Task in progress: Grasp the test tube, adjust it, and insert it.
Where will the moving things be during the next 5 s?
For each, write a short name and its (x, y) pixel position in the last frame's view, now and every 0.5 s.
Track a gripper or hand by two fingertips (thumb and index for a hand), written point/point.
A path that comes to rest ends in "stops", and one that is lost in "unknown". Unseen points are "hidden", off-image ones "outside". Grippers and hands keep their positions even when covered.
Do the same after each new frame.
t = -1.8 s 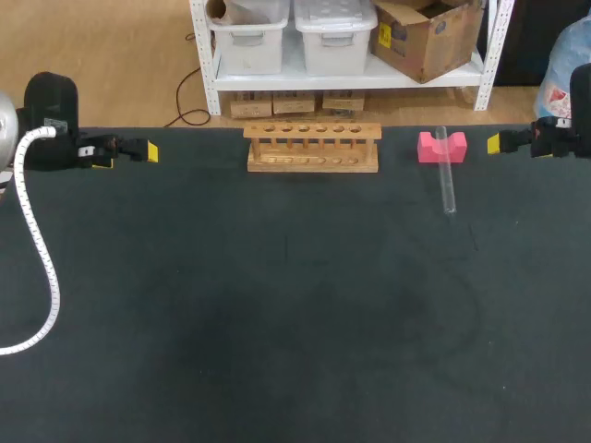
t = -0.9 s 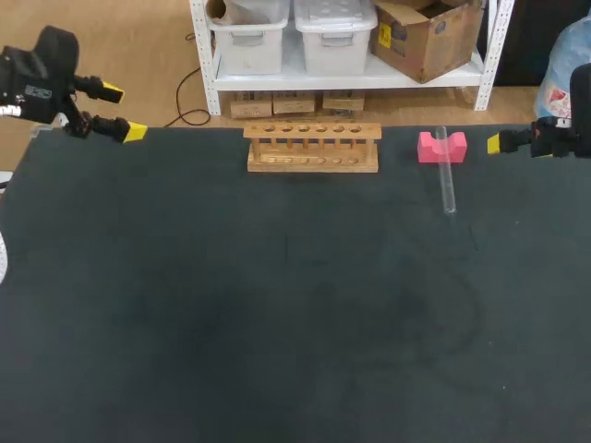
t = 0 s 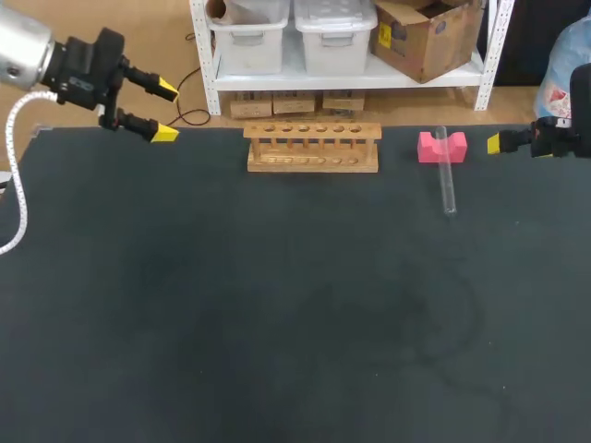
robot's left gripper: (176, 97)/(175, 133) (189, 104)/(186, 137) stops
robot's right gripper: (491, 148)/(532, 151) (491, 148)/(532, 151) (497, 139)/(539, 138) (464, 133)/(510, 126) (453, 146)/(503, 140) (442, 159)/(494, 153) (426, 166)/(477, 162) (426, 169)/(476, 166) (425, 176)/(473, 173) (428, 176)/(462, 174) (435, 175)/(455, 174)

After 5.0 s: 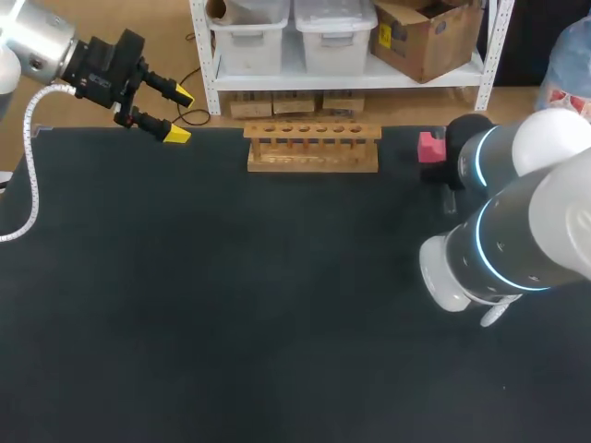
clear glass test tube: (446, 171) (450, 167) (453, 164) (457, 161) (420, 158) (383, 155) (351, 151) (344, 147) (339, 145) (338, 148) (337, 151)
robot's right gripper: (435, 175)/(455, 174) (440, 175)/(454, 174) (444, 174)/(455, 173) (450, 162)/(462, 162) (424, 147)/(437, 147) (373, 148)/(386, 148) (340, 154)/(352, 154) (335, 154)/(347, 154) (333, 148)/(344, 149) (332, 146)/(343, 146) (331, 151)/(342, 151)

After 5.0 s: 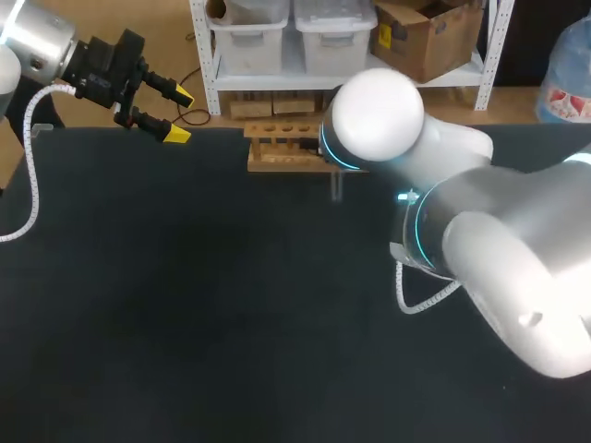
clear glass test tube: (337, 151) (338, 151) (341, 150) (344, 142) (359, 128) (374, 122) (379, 123) (381, 125) (381, 127) stops
human hand: outside outside outside outside outside outside outside outside (285, 25)/(293, 42) (380, 54)/(399, 76) outside
robot's right gripper: (331, 151)/(342, 151) (332, 152)/(343, 152) (335, 155)/(346, 155) (337, 150)/(348, 150) (351, 135)/(362, 136) (365, 125)/(377, 127) (372, 128)/(384, 130) stops

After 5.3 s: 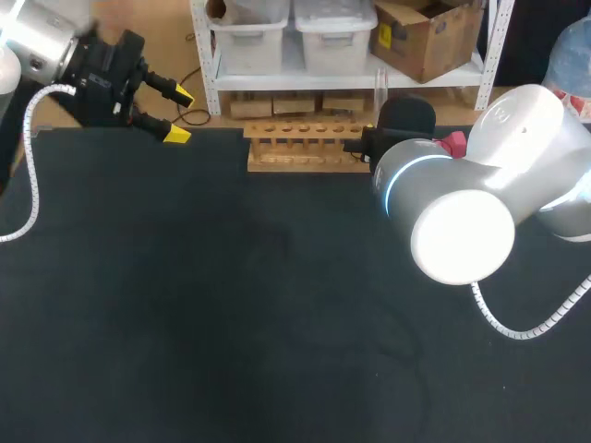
clear glass test tube: (378, 131) (364, 137) (345, 143) (329, 149) (330, 149) (331, 149) (331, 149) (332, 149) (332, 143) (341, 123) (349, 112)
robot's right gripper: (372, 131)/(385, 132) (360, 139)/(372, 140) (330, 142)/(342, 143) (325, 146)/(337, 146) (326, 146)/(338, 146) (327, 150)/(339, 150) (327, 153)/(339, 153) (327, 156)/(338, 156) (327, 151)/(338, 151) (334, 128)/(345, 130) (340, 112)/(352, 114)

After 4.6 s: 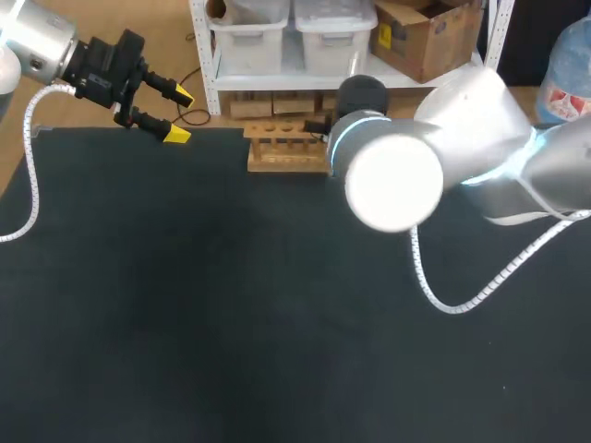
clear glass test tube: (344, 117) (351, 111) (358, 102) (355, 86) (347, 72) (344, 73) (344, 80) (344, 82) (344, 85) (342, 92) (341, 100)
robot's right gripper: (337, 121)/(348, 123) (343, 113)/(354, 115) (353, 104)/(365, 106) (346, 86)/(358, 87) (339, 65)/(351, 65) (337, 68)/(349, 68) (338, 72)/(350, 72) (338, 73)/(349, 73) (338, 78)/(350, 78) (336, 88)/(347, 89) (334, 100)/(346, 101)

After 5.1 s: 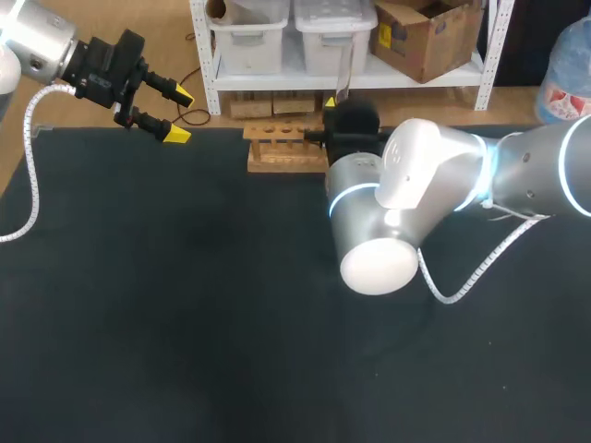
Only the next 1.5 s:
clear glass test tube: (341, 102) (340, 107) (340, 112) (340, 114)
robot's right gripper: (334, 102)/(345, 102) (334, 106)/(345, 106) (335, 110)/(346, 110) (329, 112)/(353, 111)

